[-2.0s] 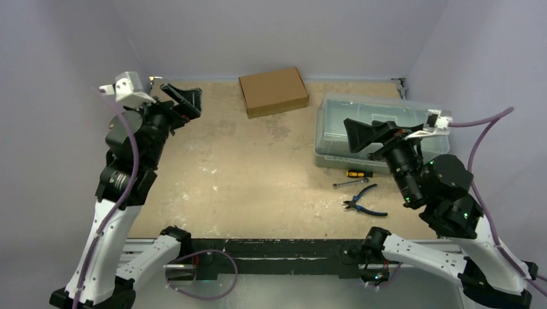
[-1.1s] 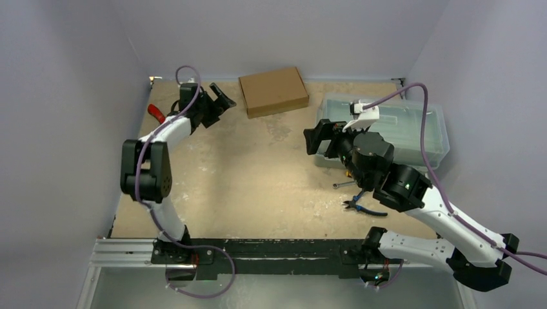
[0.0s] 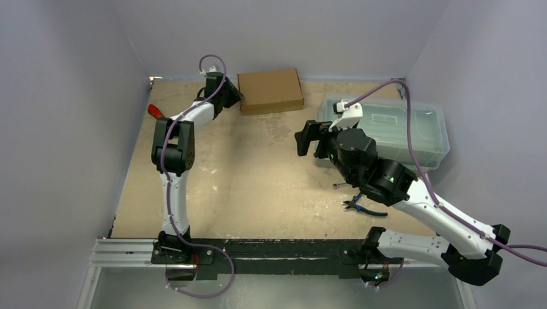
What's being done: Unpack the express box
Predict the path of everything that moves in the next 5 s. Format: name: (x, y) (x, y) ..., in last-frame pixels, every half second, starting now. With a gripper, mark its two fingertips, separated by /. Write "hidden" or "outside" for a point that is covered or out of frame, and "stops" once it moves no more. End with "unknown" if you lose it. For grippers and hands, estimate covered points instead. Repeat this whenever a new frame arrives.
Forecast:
brown cardboard box: (271, 91) (271, 91) (271, 91) (266, 99) (261, 107) (252, 138) (250, 148) (250, 150) (250, 156) (253, 158) (255, 161)
robot's left gripper: (240, 97)/(243, 95) (240, 89)/(244, 87) (238, 91)/(242, 90) (239, 89)/(239, 89) (232, 106)/(232, 106) (215, 144)/(224, 140) (212, 113)/(229, 104) (219, 129)/(235, 122) (223, 150)/(232, 144) (219, 156)/(232, 149) (217, 157)/(231, 153)
robot's right gripper: (297, 133)/(326, 130) (297, 133)/(325, 130) (297, 133)/(326, 130) (298, 134)/(326, 130) (298, 133)/(327, 130) (279, 149)/(306, 142) (255, 159)/(278, 155) (243, 173)/(263, 172) (251, 168)/(266, 172) (255, 173)/(273, 173) (259, 173)/(279, 173)

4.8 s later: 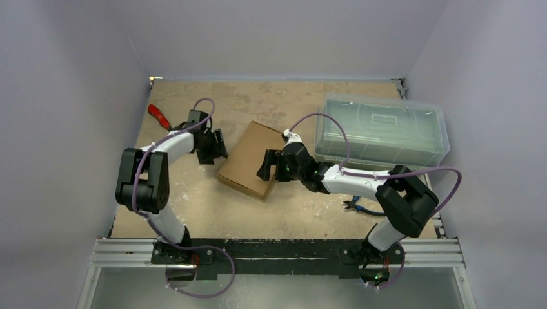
robot's left gripper: (216, 162)/(228, 158) (222, 159)/(236, 153) (234, 163)/(240, 159) (235, 166)/(241, 161) (235, 166)/(241, 161) (234, 167)/(241, 162) (230, 162)/(236, 157) (232, 175)/(239, 170) (207, 155)/(223, 144) (169, 123)/(189, 110) (157, 129)/(172, 113)
robot's right gripper: (258, 173)/(277, 173) (261, 173)/(281, 173) (259, 163)/(278, 162) (254, 152)/(276, 152) (274, 170)/(292, 179) (268, 167)/(284, 174) (247, 153)/(264, 155) (220, 153)/(238, 153) (221, 137)/(246, 128) (283, 141)/(310, 134) (317, 146)/(343, 140)

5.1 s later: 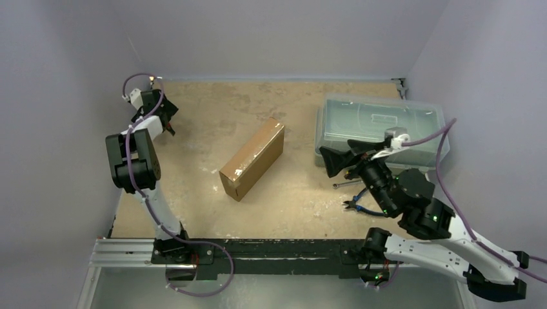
red utility knife: (161, 119) (161, 119) (171, 112) (189, 84) (231, 103) (247, 118) (257, 129) (263, 134) (266, 136) (270, 139) (279, 149)
robot's left gripper: (157, 127)/(171, 111) (160, 122)/(166, 115) (169, 119)/(174, 116) (183, 81)/(189, 78) (231, 104)/(235, 104) (245, 120)/(248, 120) (256, 129)/(259, 130) (262, 135)/(266, 136) (259, 135)/(271, 141) (268, 147)/(272, 150) (278, 161)/(280, 164)
robot's right gripper: (321, 146)/(347, 140) (334, 148)/(359, 143) (318, 147)/(344, 143) (299, 143)/(325, 138) (282, 132)/(309, 130) (271, 112)/(289, 119) (260, 107)/(278, 119) (263, 110)/(275, 120) (271, 117)/(273, 119) (271, 120)/(273, 122) (285, 140)/(303, 127)

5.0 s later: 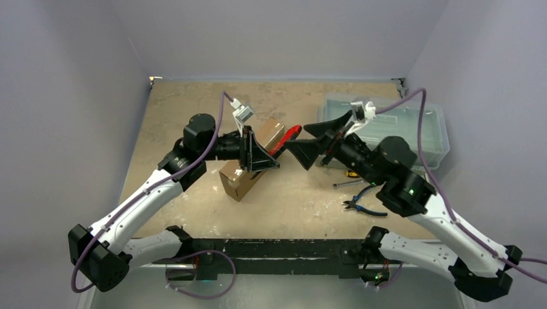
red utility knife: (279, 149) (272, 167) (279, 187) (283, 195) (283, 195) (297, 162) (293, 162) (256, 172) (243, 169) (237, 166) (238, 168)
robot's left gripper: (278, 161)/(280, 164) (271, 182)/(268, 187) (275, 200)/(270, 206) (279, 208)/(274, 215) (280, 209)/(275, 215) (255, 131)/(267, 143) (230, 121)/(251, 123) (201, 137)/(218, 133) (191, 159)/(207, 152) (203, 164)/(214, 159) (203, 155)/(217, 150)
robot's right gripper: (286, 141)/(304, 127) (294, 180)/(304, 147) (277, 201)/(269, 164) (284, 209)/(272, 179) (279, 201)/(277, 197) (291, 158)/(293, 153) (289, 158)/(293, 156) (247, 169)/(251, 167) (226, 167)/(230, 163) (225, 161)/(229, 157) (226, 161)/(230, 158)

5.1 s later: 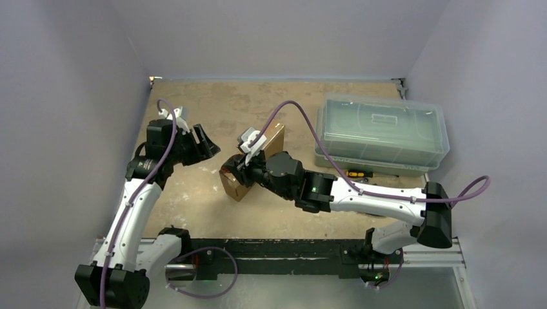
robot's left gripper: (206, 153)/(219, 149) (216, 154)/(226, 152) (219, 158)/(227, 157) (221, 161)/(229, 159) (218, 159)/(230, 157) (234, 154)/(245, 153) (234, 155)/(245, 155) (238, 154)/(244, 152) stops

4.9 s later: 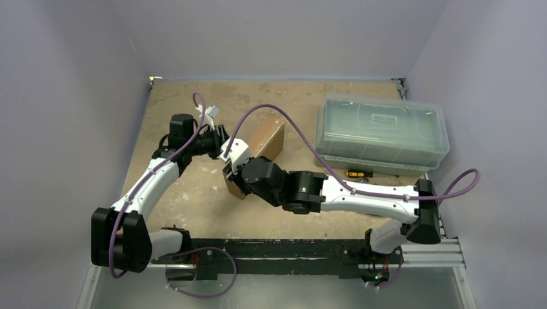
brown cardboard box: (255, 157) (253, 155) (255, 153) (268, 147) (277, 139) (280, 133) stops
red utility knife: hidden hidden (254, 168) (260, 161) (264, 149) (265, 138) (264, 136) (265, 136) (265, 137) hidden hidden
robot's left gripper: (240, 152)/(244, 152) (240, 151)/(244, 151) (242, 150)/(246, 150) (244, 148)/(249, 148) (241, 132)/(254, 129) (203, 145)/(221, 141) (235, 151)/(250, 162) (245, 141)/(260, 156) (251, 140)/(262, 152) stops
robot's right gripper: (231, 172)/(235, 168) (237, 171)/(241, 167) (247, 172)/(250, 168) (250, 170)/(253, 165) (253, 148)/(257, 145) (255, 133)/(259, 131) (256, 133)/(260, 131) (257, 134)/(261, 132) (254, 132)/(258, 130) (256, 135)/(261, 133) (261, 137)/(265, 135)

